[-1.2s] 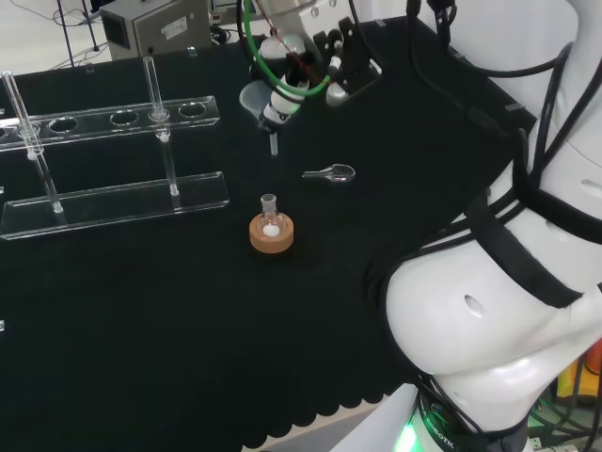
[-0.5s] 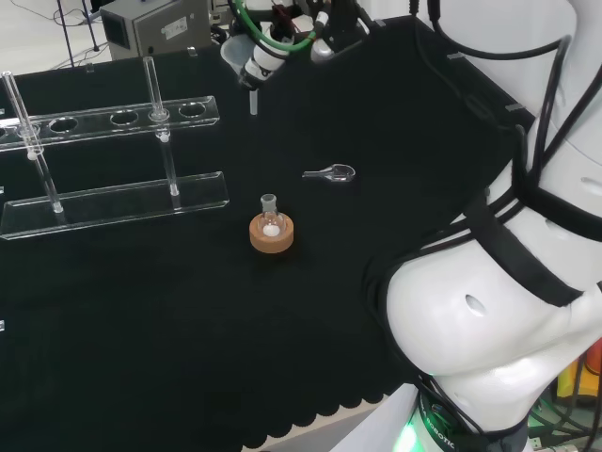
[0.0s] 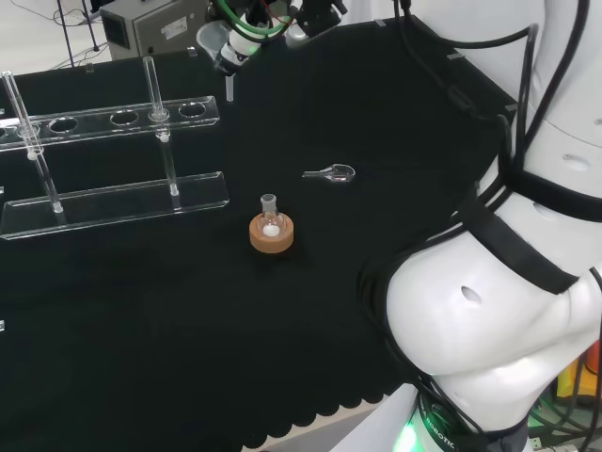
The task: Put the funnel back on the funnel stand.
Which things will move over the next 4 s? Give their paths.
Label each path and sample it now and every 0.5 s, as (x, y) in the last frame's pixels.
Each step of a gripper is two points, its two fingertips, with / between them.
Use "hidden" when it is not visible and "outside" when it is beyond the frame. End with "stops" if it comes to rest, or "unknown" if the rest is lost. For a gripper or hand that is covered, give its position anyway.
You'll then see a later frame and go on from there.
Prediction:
translucent plastic funnel: (223, 53) (201, 56) (180, 59) (184, 71) (188, 80) (190, 87) (190, 95) (190, 104) (190, 104)
robot gripper: (222, 72)/(232, 62) (201, 73)/(211, 65) (180, 75)/(190, 67) (184, 87)/(194, 79) (187, 96)/(198, 87) (191, 105)/(201, 95) (195, 108)/(205, 98) (201, 98)/(210, 89) (219, 89)/(228, 81)

